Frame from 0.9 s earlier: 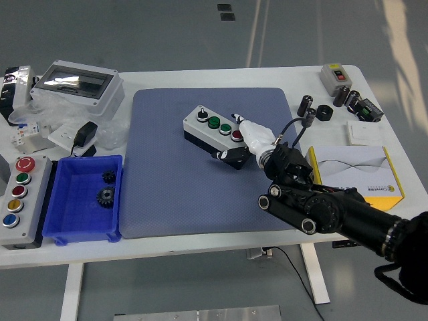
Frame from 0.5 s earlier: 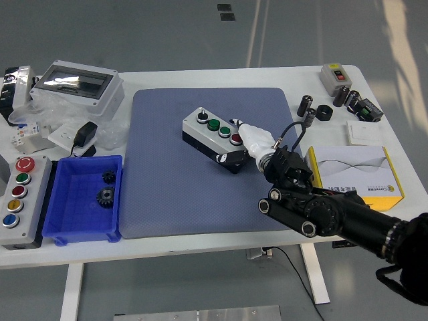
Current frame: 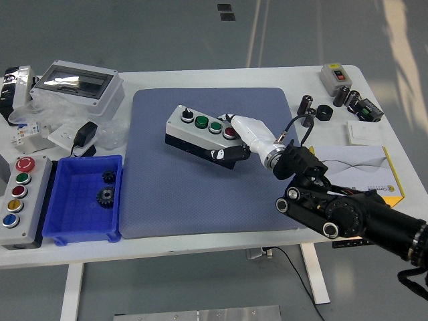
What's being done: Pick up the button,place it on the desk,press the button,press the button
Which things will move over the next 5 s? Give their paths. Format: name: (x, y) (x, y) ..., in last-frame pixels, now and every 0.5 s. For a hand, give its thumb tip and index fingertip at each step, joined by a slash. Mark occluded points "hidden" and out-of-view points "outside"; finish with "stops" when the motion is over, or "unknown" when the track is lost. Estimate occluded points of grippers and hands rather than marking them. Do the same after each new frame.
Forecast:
grey four-button control box: (205, 136) (216, 161) (222, 170) (225, 172) (226, 172) (225, 167) (227, 167) (232, 167) stops
white and black robot hand: (207, 154)/(219, 118) (222, 179)/(225, 140) (230, 188)/(229, 149) (232, 189)/(229, 150) (236, 185)/(225, 147) (236, 177)/(227, 144) (240, 165)/(232, 135) (243, 163)/(235, 133) (267, 135)/(257, 104) (261, 152)/(245, 131) (255, 166)/(238, 153)

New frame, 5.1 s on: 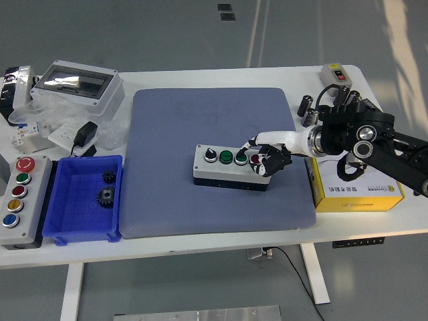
white and black robot hand: (254, 167)/(238, 156) (255, 170)/(239, 156) (254, 161)/(235, 148) (324, 115)/(319, 83) (389, 104)/(389, 74) (394, 105)/(392, 74) (393, 110)/(391, 79) (398, 108)/(395, 78) (397, 108)/(393, 78) (395, 109)/(391, 78) (391, 106)/(385, 76)

